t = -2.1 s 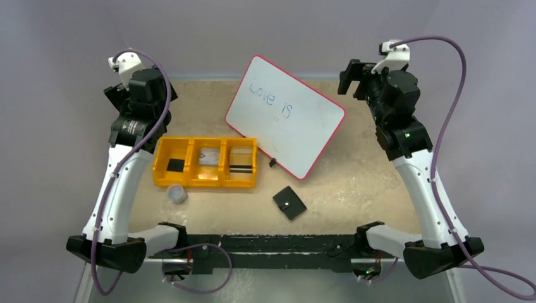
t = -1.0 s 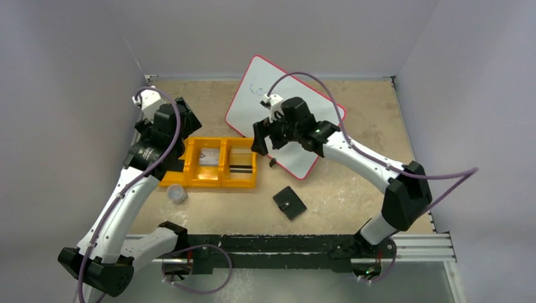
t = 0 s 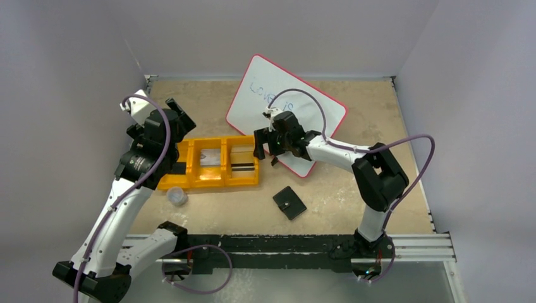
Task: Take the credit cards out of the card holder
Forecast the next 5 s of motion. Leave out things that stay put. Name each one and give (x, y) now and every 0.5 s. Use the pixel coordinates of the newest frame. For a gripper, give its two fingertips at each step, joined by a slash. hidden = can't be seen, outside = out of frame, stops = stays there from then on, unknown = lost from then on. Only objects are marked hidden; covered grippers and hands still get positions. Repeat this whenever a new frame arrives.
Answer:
red-framed whiteboard: (286, 116) (289, 110) (292, 104) (294, 99) (299, 81) (302, 69) stops
yellow three-compartment bin: (208, 162) (208, 162) (208, 162) (208, 162) (208, 162) (208, 162) (208, 162) (208, 162) (210, 162) (230, 156) (250, 150)
robot's left gripper: (158, 132)/(183, 115) (161, 132)/(186, 115) (160, 133)/(185, 116) (158, 135)/(183, 117) (157, 136)/(182, 119) (160, 137)/(185, 121) (163, 139)/(188, 122) (163, 141)/(187, 124) (163, 141)/(187, 124) (164, 145)/(188, 128) (176, 149)/(199, 135)
robot's right gripper: (256, 153)/(274, 147) (277, 140)/(295, 135) (271, 134)/(291, 137) (271, 144)/(289, 151) (286, 115)/(303, 121) (295, 99)/(313, 102) (294, 103)/(312, 105) (248, 143)/(265, 140) (254, 146)/(273, 143) (271, 134)/(291, 134) (295, 130)/(315, 133)

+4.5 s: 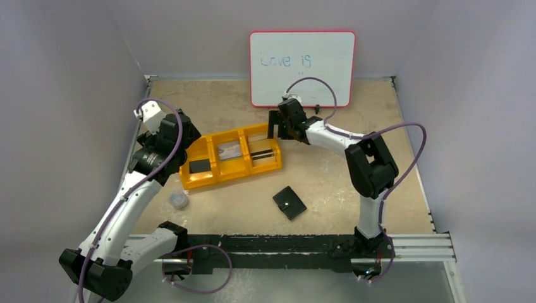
yellow three-compartment bin: (230, 156) (250, 150) (269, 144) stops
robot's left gripper: (164, 145)/(188, 129) (176, 149)/(199, 135) (193, 148)/(216, 136) (201, 155)/(222, 142) (234, 175)/(254, 168) (264, 194)/(283, 192) (265, 194)/(285, 192) (267, 201)/(283, 199) (269, 203)/(282, 202) stops
robot's right gripper: (271, 134)/(291, 134) (296, 130)/(316, 133) (313, 128)/(334, 132) (310, 134)/(329, 135) (294, 196)/(302, 196) (291, 199)/(297, 200) (287, 198)/(293, 199) (288, 204)/(292, 204) stops

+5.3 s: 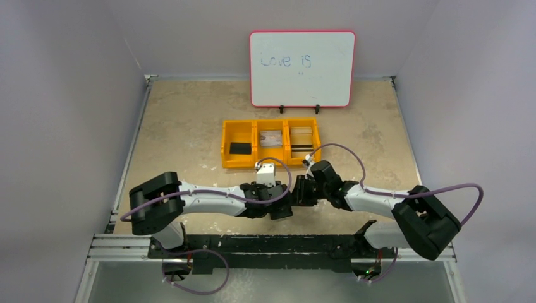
robot's left gripper: (266, 201)/(277, 201) (269, 201)/(275, 201) (268, 201)/(275, 201) (264, 200)/(275, 200) (264, 199)/(275, 199) (271, 199)/(281, 200) (273, 198)/(277, 199) (270, 198)/(270, 198) (256, 198)/(261, 198) (253, 194)/(268, 192) (263, 194)/(282, 192)
robot's right gripper: (286, 203)/(290, 203) (286, 202)/(289, 202) (281, 200)/(287, 200) (285, 199)/(285, 199) (287, 199)/(287, 199) (287, 198)/(287, 198) (288, 197)/(288, 197) (290, 197)/(290, 197) (289, 191)/(293, 191) (287, 190)/(287, 190) (293, 186)/(293, 186)

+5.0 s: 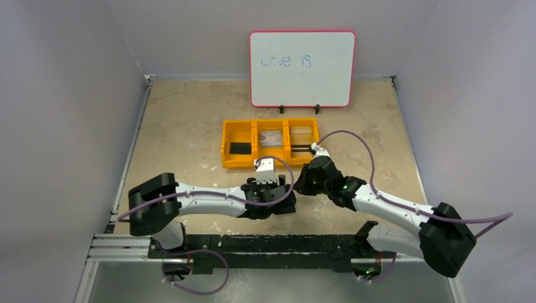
black card holder: (283, 199) (283, 199) (278, 197) (265, 193) (264, 196) stops
robot's left gripper: (264, 193)/(282, 192) (266, 197)/(273, 197) (266, 194)/(267, 194) (269, 183)/(270, 183) (248, 192)/(249, 192) (235, 199)/(236, 199) (231, 198)/(237, 197) (231, 199)/(246, 195) (237, 199)/(250, 196) stops
robot's right gripper: (294, 186)/(294, 186) (297, 187)/(297, 187) (291, 188)/(296, 188) (285, 185)/(292, 186) (278, 187)/(283, 187) (260, 188)/(263, 187) (253, 196)/(256, 195) (256, 194)/(258, 193) (268, 186)/(273, 185) (269, 194)/(276, 193) (270, 192)/(278, 191)

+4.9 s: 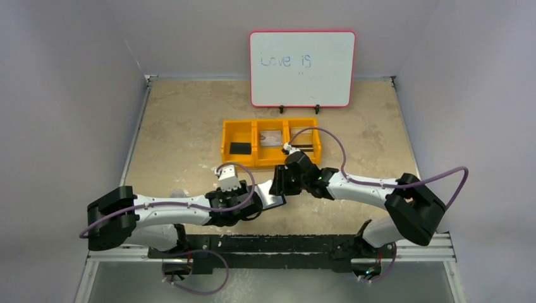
robot's left gripper: (238, 200)/(249, 197) (238, 200)/(249, 197) (238, 200)/(249, 197) (238, 200)/(249, 196) (238, 200)/(249, 196) (238, 199)/(249, 196) (238, 199)/(249, 196) (238, 199)/(249, 196) (229, 197)/(239, 193) (220, 196)/(229, 190) (219, 191)/(229, 185)
robot's right gripper: (270, 192)/(279, 191) (270, 193)/(277, 193) (270, 190)/(278, 189) (266, 191)/(273, 190) (266, 191)/(272, 190) (267, 191)/(274, 190) (266, 192)/(273, 191) (262, 193)/(267, 191) (250, 193)/(256, 191) (243, 203)/(250, 200) (244, 192)/(251, 189)

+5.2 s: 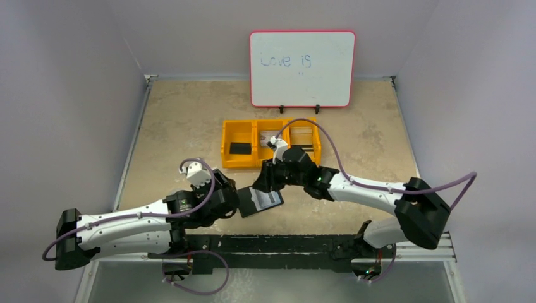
robot's left gripper: (222, 186)/(232, 181) (232, 180)/(244, 175) (232, 181)/(245, 177) (232, 182)/(245, 177) (232, 182)/(244, 177) (231, 181)/(244, 177) (228, 184)/(241, 179) (238, 190)/(246, 186) (247, 194)/(251, 191) (250, 196)/(254, 193) (255, 195)/(260, 192)
robot's right gripper: (253, 185)/(259, 183) (274, 187)/(275, 187) (278, 193)/(278, 193) (275, 189)/(276, 188) (271, 190)/(273, 189) (260, 189)/(262, 189) (250, 197)/(252, 197) (250, 197)/(252, 197) (254, 196)/(256, 195) (265, 186)/(269, 185) (267, 191)/(269, 191)

